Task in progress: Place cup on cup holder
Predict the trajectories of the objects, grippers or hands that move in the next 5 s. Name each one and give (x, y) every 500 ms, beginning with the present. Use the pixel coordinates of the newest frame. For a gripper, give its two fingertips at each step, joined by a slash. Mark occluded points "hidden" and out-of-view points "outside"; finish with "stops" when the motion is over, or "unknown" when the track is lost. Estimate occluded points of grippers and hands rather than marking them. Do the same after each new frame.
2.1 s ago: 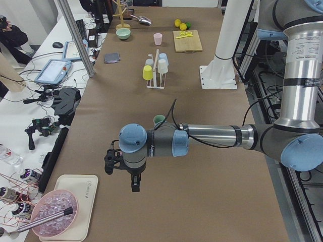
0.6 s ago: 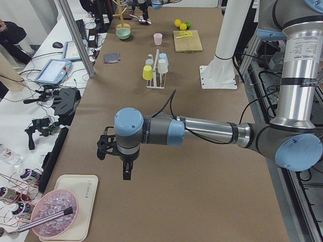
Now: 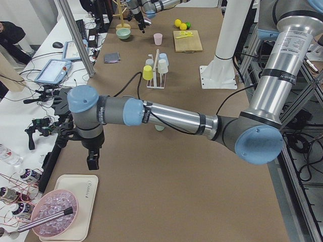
pink cup: (158, 39) (158, 39) (158, 39) (158, 39) (158, 39) (158, 39) (158, 39) (156, 39) (152, 39) (146, 38) (146, 33)
robot's left gripper: (98, 168)/(101, 149) (75, 162)/(77, 143) (95, 139)/(96, 126) (118, 129)/(118, 118) (133, 123)/(130, 113) (140, 121)/(138, 111) (145, 120)/(144, 110) (149, 124)/(149, 113) (152, 128)/(153, 117) (154, 128)/(155, 117) (158, 130)/(159, 120)
robot's right gripper: (144, 33)/(144, 28) (145, 39)/(146, 34) (147, 40)/(149, 35) (151, 42)/(152, 37) (153, 42)/(154, 37) (155, 43)/(156, 38) (157, 44)/(158, 39) (158, 43)/(159, 40) (153, 42)/(153, 40) (145, 41)/(144, 42) (145, 37)/(142, 40)

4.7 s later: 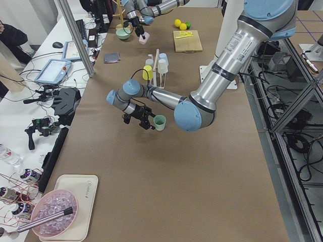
green cup: (159, 123) (161, 123) (162, 123) (163, 124) (154, 122) (141, 115) (127, 107) hidden hidden hidden (112, 48)
pink cup: (144, 38) (147, 30) (150, 24) (149, 23) (147, 27) (145, 32) (143, 37) (146, 44) hidden hidden hidden
robot's left gripper: (155, 129)/(156, 118) (159, 131)/(161, 121) (164, 132)/(165, 122) (166, 133)/(167, 125) (158, 132)/(158, 124) (141, 123)/(140, 114) (122, 116)/(121, 106) (111, 108)/(110, 98) (102, 96)/(101, 85) (94, 78)/(95, 67) (105, 57)/(108, 46)
robot's right gripper: (144, 40)/(142, 41) (148, 33)/(143, 37) (153, 22)/(148, 29) (153, 21)/(147, 26) (152, 24)/(145, 27) (149, 31)/(141, 32) (147, 37)/(140, 37) (150, 42)/(143, 43) (155, 47)/(148, 49) (157, 49)/(149, 51) (155, 46)/(145, 48)

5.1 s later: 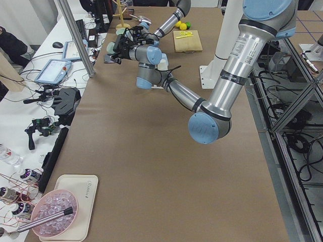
green cup: (112, 48) (133, 49) (144, 52) (153, 55) (156, 58) (156, 61) (156, 63) (161, 73) stops
robot's left gripper: (108, 55)/(112, 44) (129, 53)/(133, 45) (142, 56)/(146, 47) (150, 59)/(154, 51) (150, 63)/(154, 56) (150, 65)/(154, 57) (151, 67)/(155, 59) (151, 68)/(156, 58) (139, 62)/(144, 51) (109, 72)/(114, 62) (97, 99)/(103, 88)
robot's right gripper: (153, 44)/(143, 46) (147, 35)/(136, 39) (139, 23)/(134, 34) (135, 28)/(140, 37) (150, 36)/(153, 38) (159, 29)/(157, 27) (159, 22)/(155, 20) (156, 10)/(155, 6) (155, 2)/outside stops

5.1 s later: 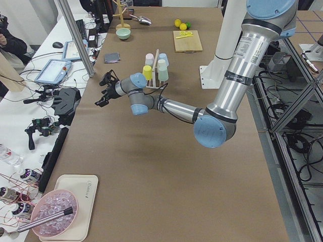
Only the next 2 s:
robot's left gripper: (96, 104)/(102, 94) (102, 125)/(108, 115) (107, 150)/(114, 137) (111, 167)/(117, 153) (115, 176)/(123, 161)

